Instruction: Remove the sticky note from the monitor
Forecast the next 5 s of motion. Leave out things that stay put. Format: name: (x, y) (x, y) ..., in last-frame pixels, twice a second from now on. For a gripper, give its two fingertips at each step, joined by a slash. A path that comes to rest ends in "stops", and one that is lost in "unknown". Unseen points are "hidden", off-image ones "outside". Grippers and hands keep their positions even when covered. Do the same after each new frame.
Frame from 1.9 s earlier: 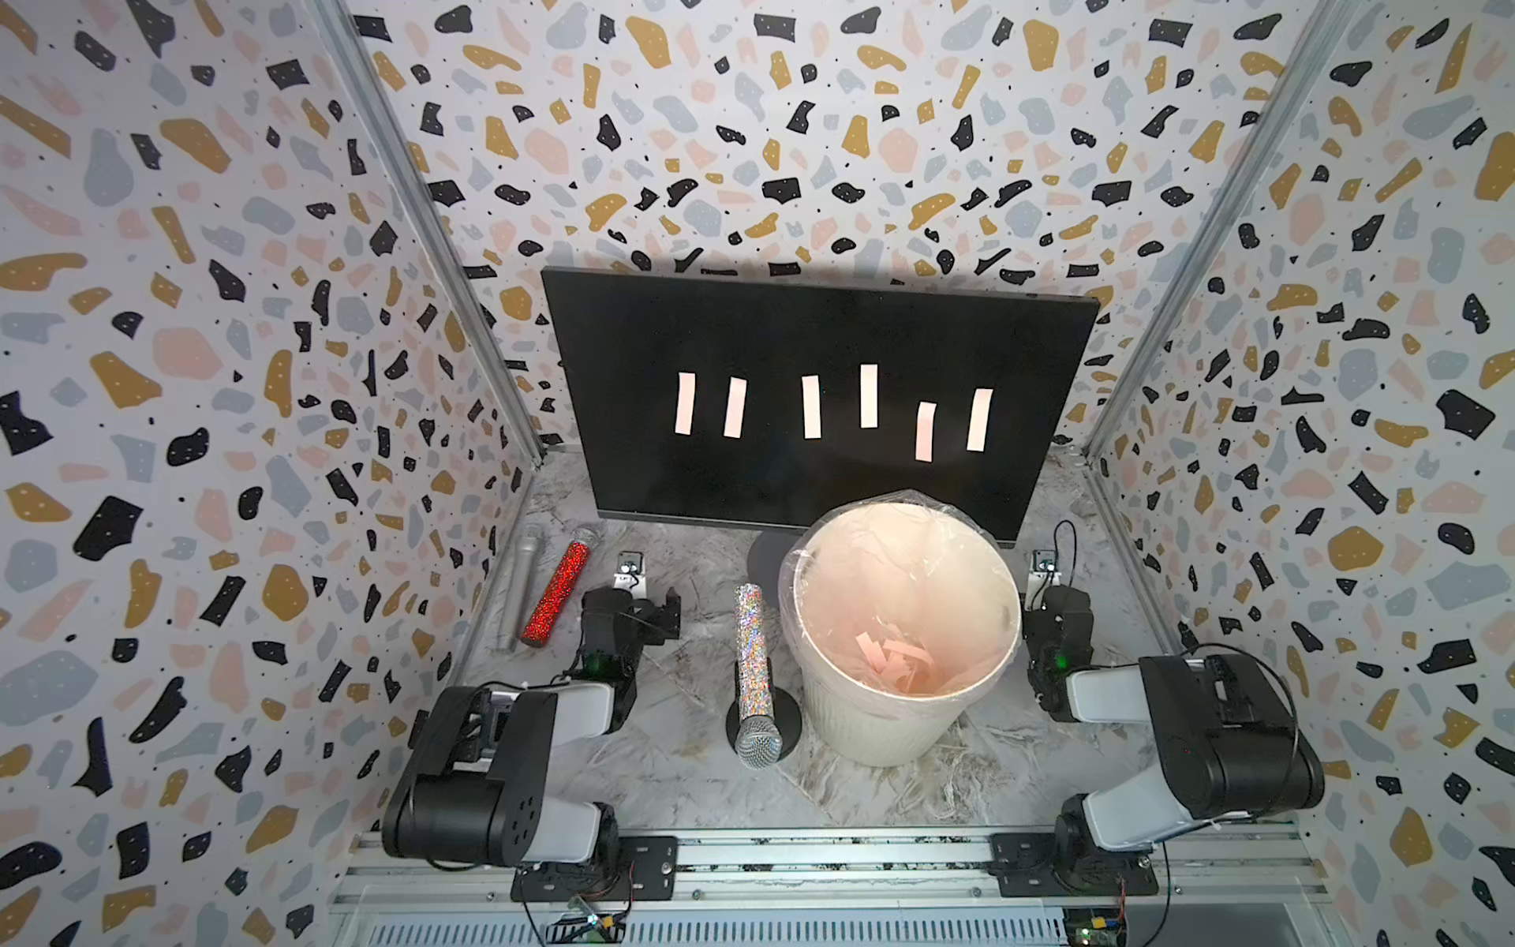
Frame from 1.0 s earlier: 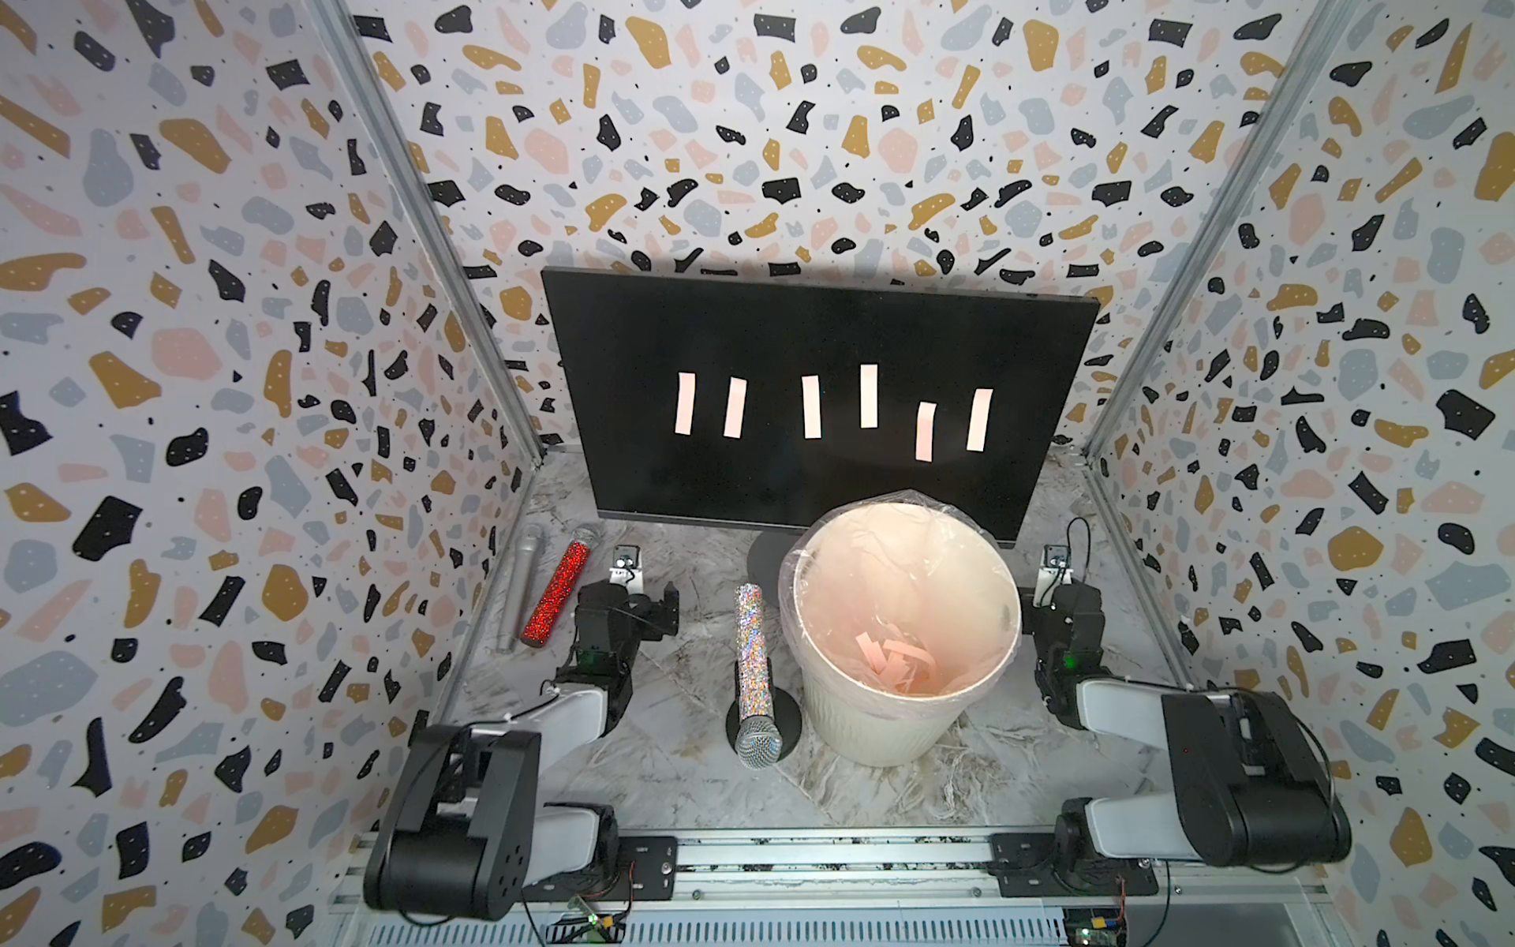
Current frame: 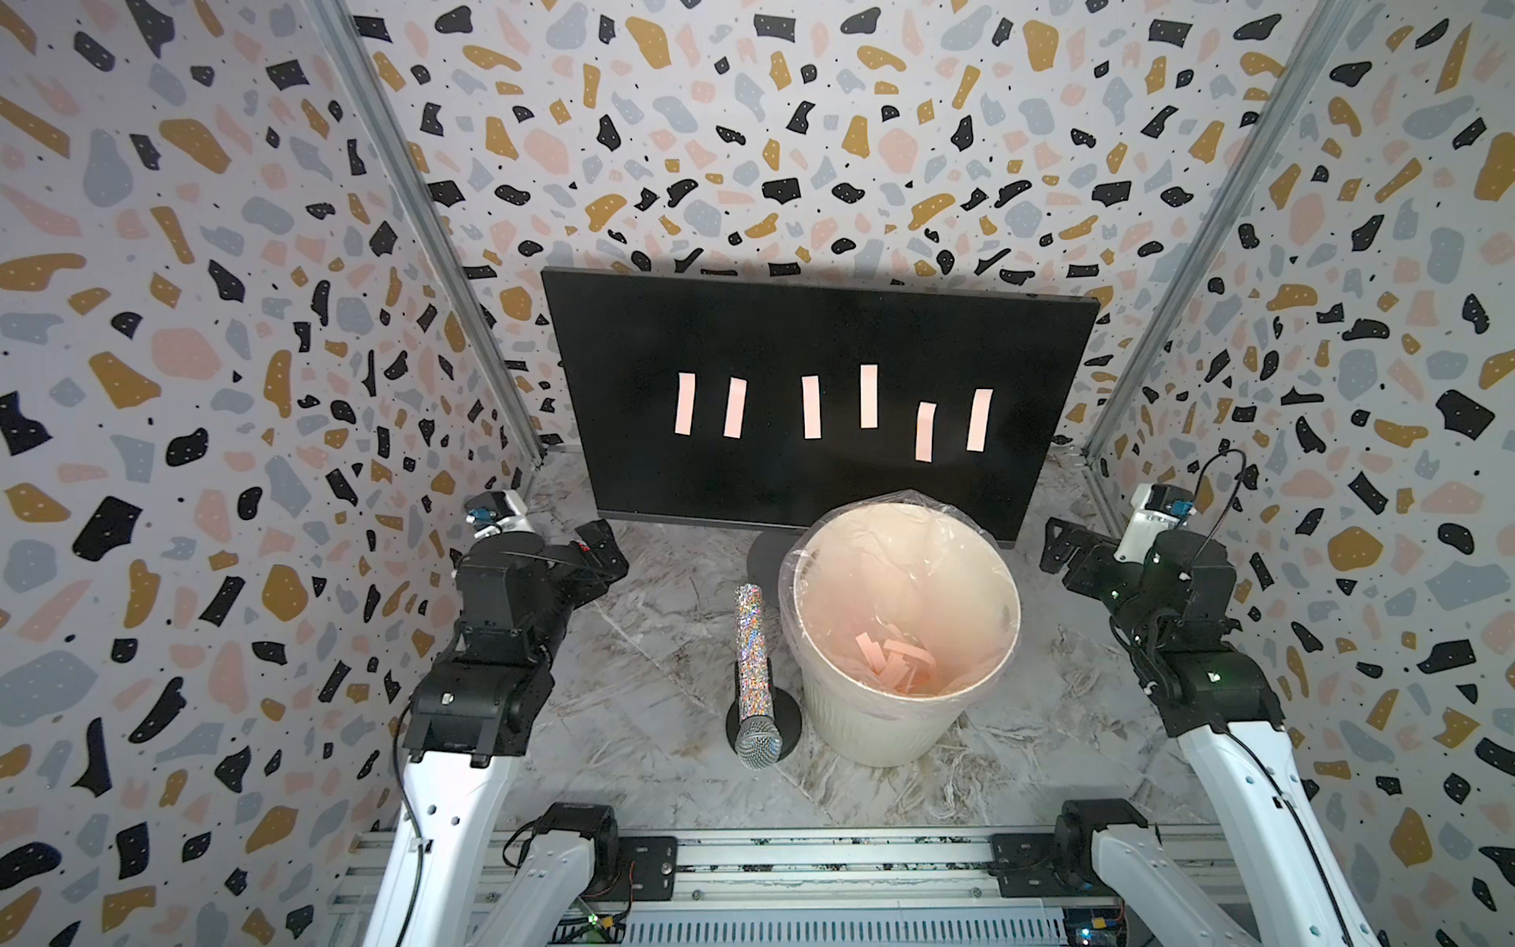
robot's left gripper: (536, 561)/(604, 525) (592, 550)/(655, 525) (646, 548)/(699, 534) (695, 564)/(748, 565) (736, 571)/(793, 583) (759, 580)/(819, 596) stops
robot's right gripper: (1052, 521)/(1116, 544) (1037, 494)/(1085, 513) (1016, 472)/(1050, 490) (1001, 453)/(1025, 473) (989, 443)/(1011, 465) (978, 436)/(996, 456) (980, 417)/(990, 436) (981, 410)/(989, 428) stops

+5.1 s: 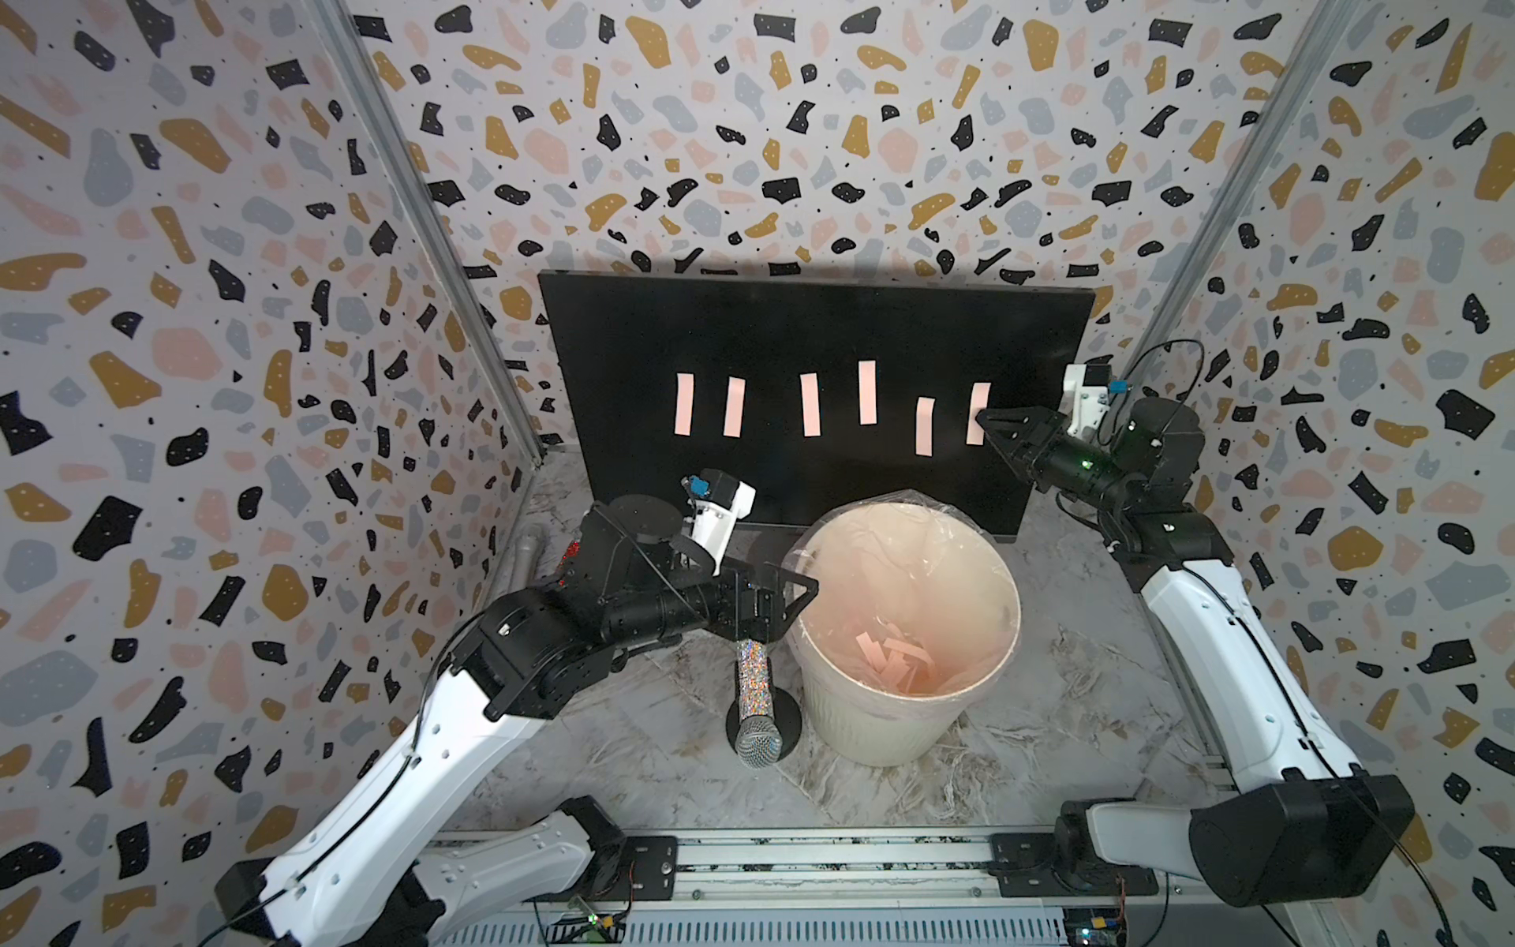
pink sticky note: (978, 412) (978, 412) (980, 418) (980, 419) (980, 419) (980, 419) (980, 419) (980, 419) (980, 419) (982, 426) (982, 444)
robot's right gripper: (975, 415)/(981, 427) (974, 417)/(978, 425) (941, 443)/(942, 445) (947, 456)/(948, 457) (965, 460)/(974, 470) (961, 451)/(977, 468) (967, 431)/(980, 445) (971, 434)/(975, 439) (974, 435)/(975, 436) (977, 442)/(978, 443) (978, 464)/(978, 464)

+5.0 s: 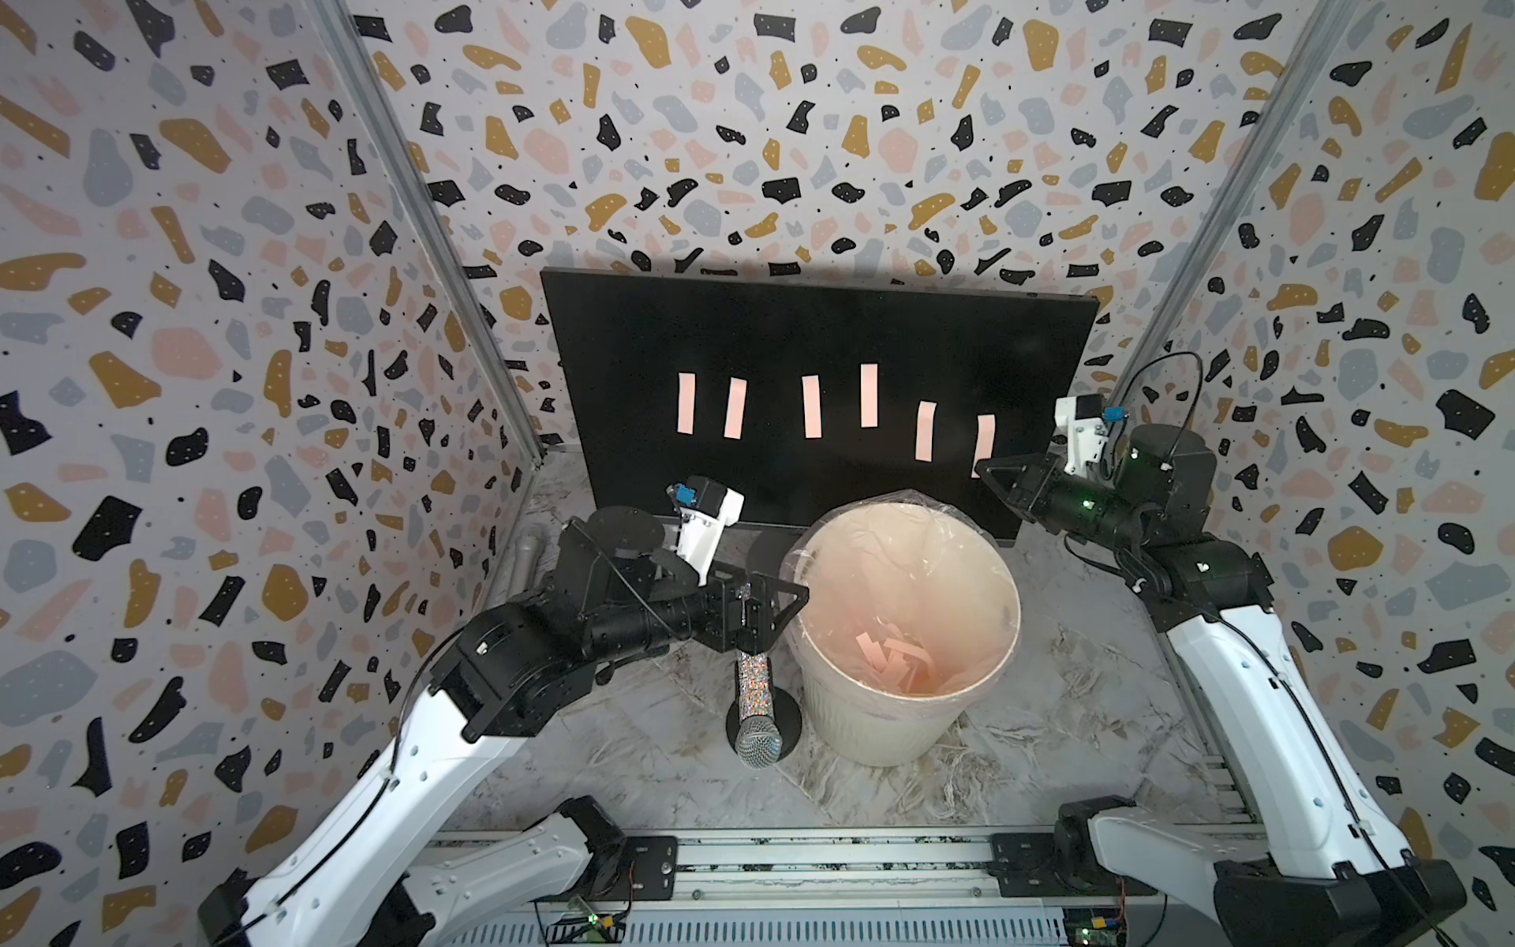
pink sticky note: (982, 445) (954, 486) (910, 540) (877, 593) (877, 609) (871, 637) stops
robot's right gripper: (978, 465)/(979, 466) (955, 507)/(956, 508) (912, 563)/(913, 563) (881, 622)/(883, 622) (888, 636)/(891, 635) (888, 629)/(902, 625) (889, 604)/(910, 597) (874, 567)/(920, 549) (889, 511)/(942, 499) (905, 472)/(956, 472) (911, 453)/(950, 464)

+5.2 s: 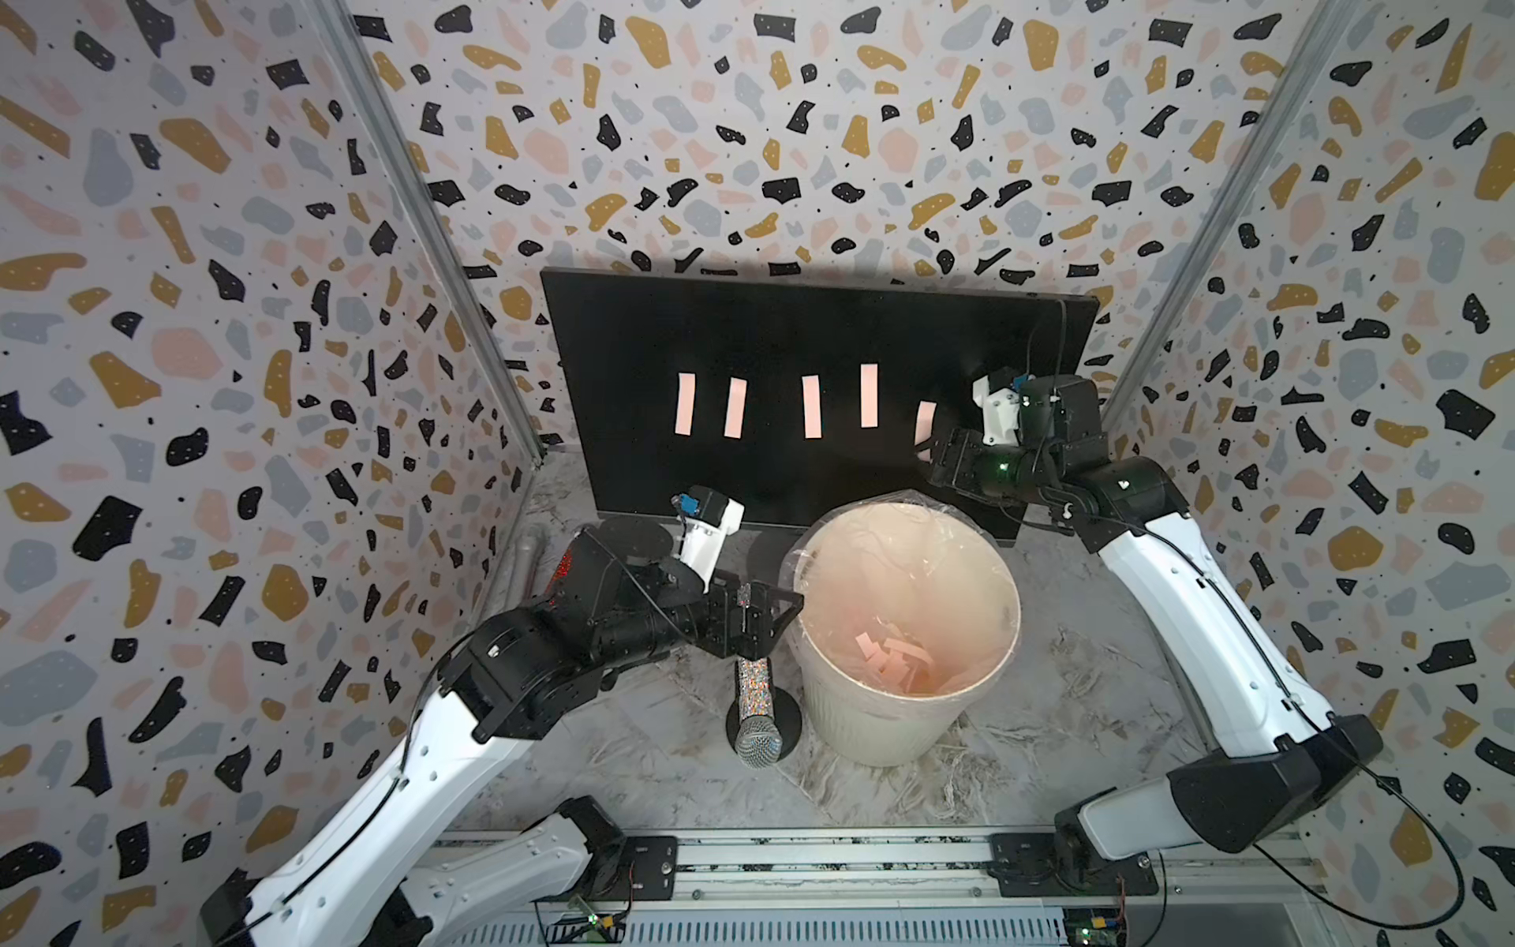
pink sticky note: (926, 431) (926, 431) (925, 431) (923, 431) (925, 432) (930, 437) (934, 454) (931, 494) (914, 545) (893, 590) (891, 627)
robot's right gripper: (910, 453)/(943, 467) (911, 443)/(929, 455) (916, 442)/(923, 447) (922, 440)/(924, 441) (922, 443)/(923, 444) (930, 446)/(932, 447) (933, 461)/(934, 462) (932, 508)/(933, 508) (911, 567)/(912, 567) (901, 611)/(902, 611) (891, 624)/(898, 622)

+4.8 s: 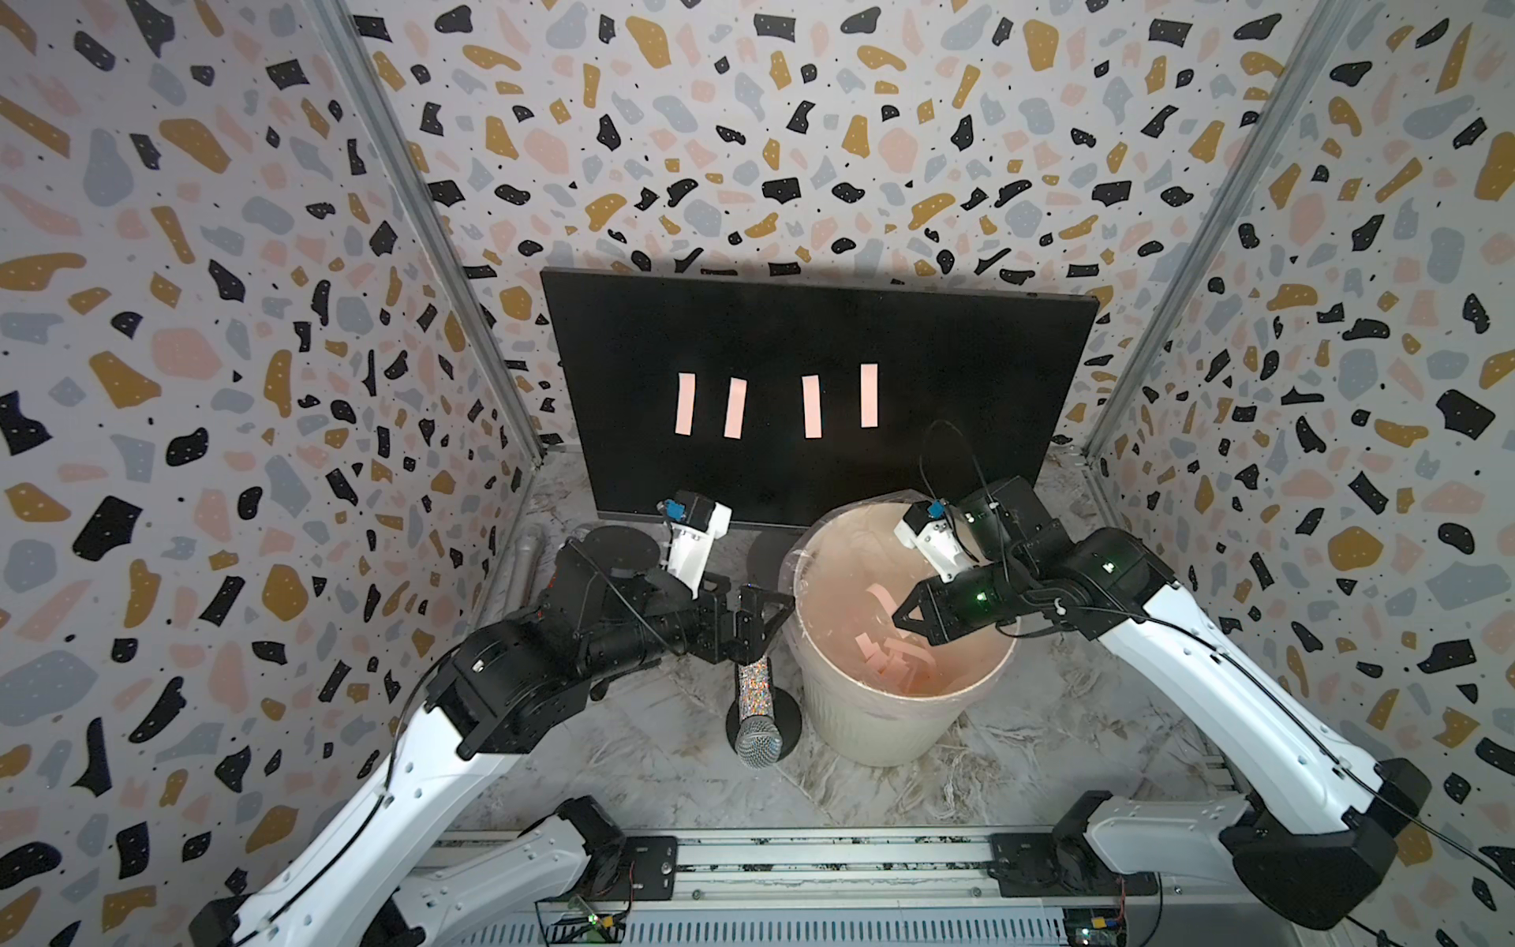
pink sticky note: (888, 606) (895, 651) stops
robot's right gripper: (895, 622)/(897, 621) (891, 615)/(907, 609) (884, 572)/(912, 563) (863, 509)/(905, 498) (865, 475)/(910, 473) (861, 436)/(900, 445) (850, 415)/(882, 428) (848, 406)/(872, 418) (853, 408)/(864, 414) (858, 412)/(859, 413) (861, 420)/(862, 420)

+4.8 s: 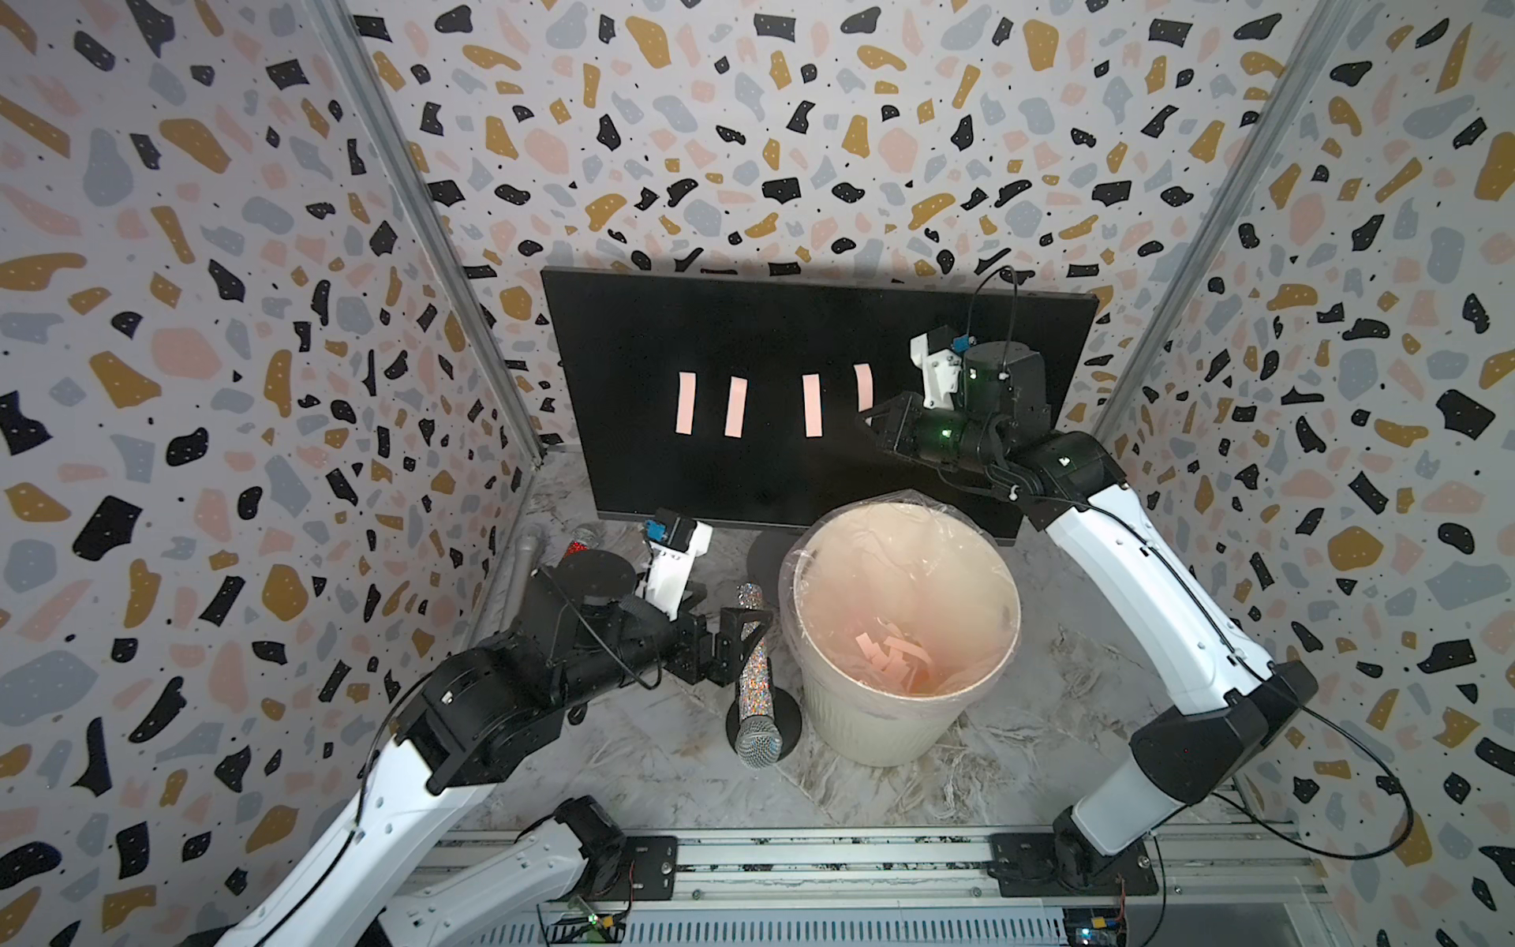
pink sticky note: (864, 395) (878, 410) (894, 436) (890, 496) (876, 554) (869, 580) (873, 588) (889, 627) stops
robot's left gripper: (708, 590)/(770, 619) (706, 592)/(769, 620) (704, 590)/(767, 617) (687, 585)/(753, 607) (667, 581)/(735, 597) (662, 584)/(728, 588) (664, 590)/(716, 573) (664, 582)/(712, 562) (672, 561)/(716, 539) (669, 530)/(710, 508) (660, 490)/(687, 462)
robot's right gripper: (860, 416)/(862, 417) (865, 428)/(867, 429) (891, 458)/(892, 459) (892, 536)/(893, 536) (886, 586)/(887, 585) (884, 609)/(885, 608) (885, 618)/(888, 616) (886, 622)/(898, 613) (884, 618)/(920, 593) (900, 593)/(960, 554) (961, 583)/(1028, 547)

